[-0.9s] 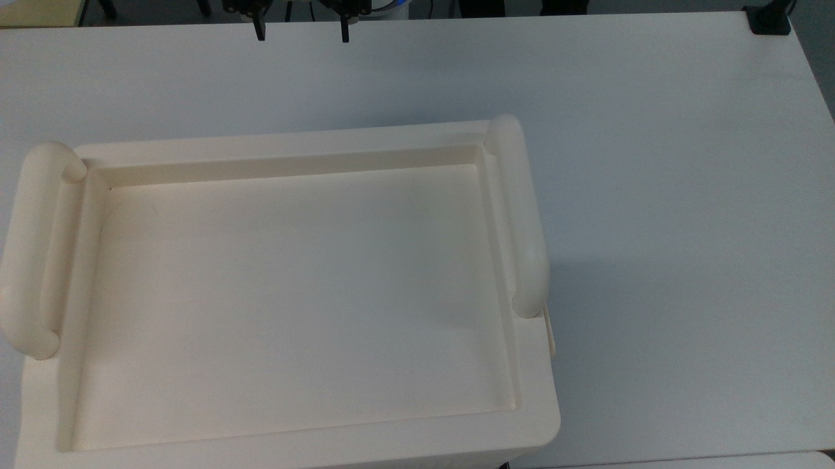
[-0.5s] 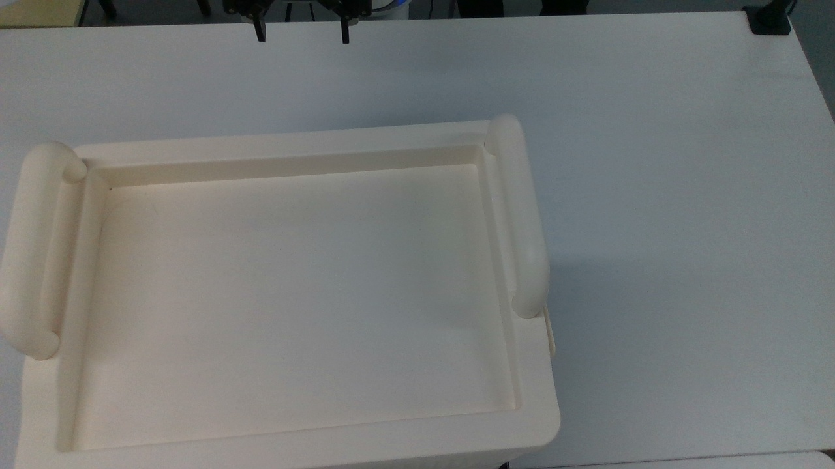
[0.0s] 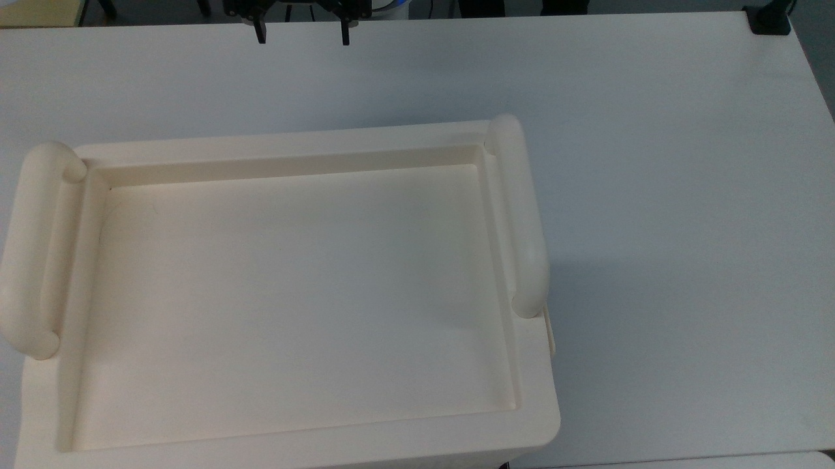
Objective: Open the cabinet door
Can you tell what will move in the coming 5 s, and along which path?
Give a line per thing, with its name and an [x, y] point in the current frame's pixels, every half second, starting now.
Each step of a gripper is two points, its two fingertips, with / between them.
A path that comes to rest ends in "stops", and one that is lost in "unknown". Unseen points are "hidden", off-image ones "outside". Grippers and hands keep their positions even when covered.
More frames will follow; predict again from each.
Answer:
cream plastic cabinet door: hidden hidden hidden hidden hidden hidden hidden hidden [303, 173] [286, 147] [252, 115]
gripper: [268, 39]/[343, 39] [272, 61]/[349, 58] [312, 111]/[395, 104] [353, 147]/[436, 139] [390, 174]/[452, 167] [406, 184]/[437, 180] [411, 184]/[437, 180] [423, 182]/[436, 180] [416, 154]/[428, 152] [335, 76]/[387, 71] outside

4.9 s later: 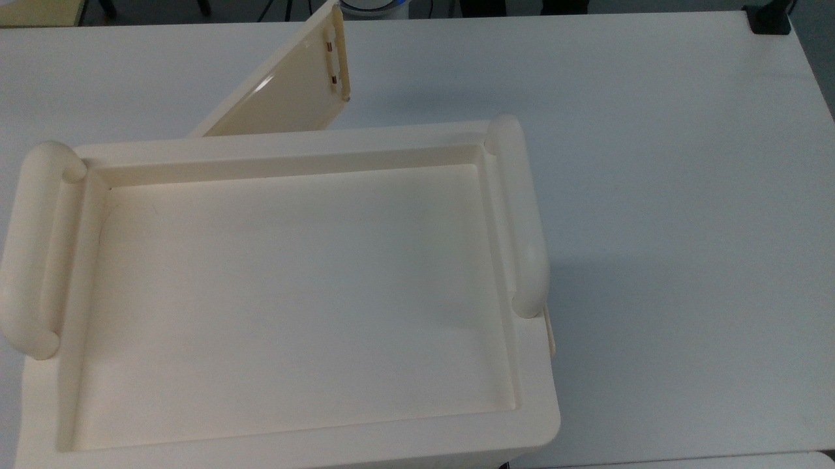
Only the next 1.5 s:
cream plastic cabinet door: [260, 119] [229, 102] [214, 95] [164, 89]
gripper: outside outside outside [204, 10]/[282, 9]

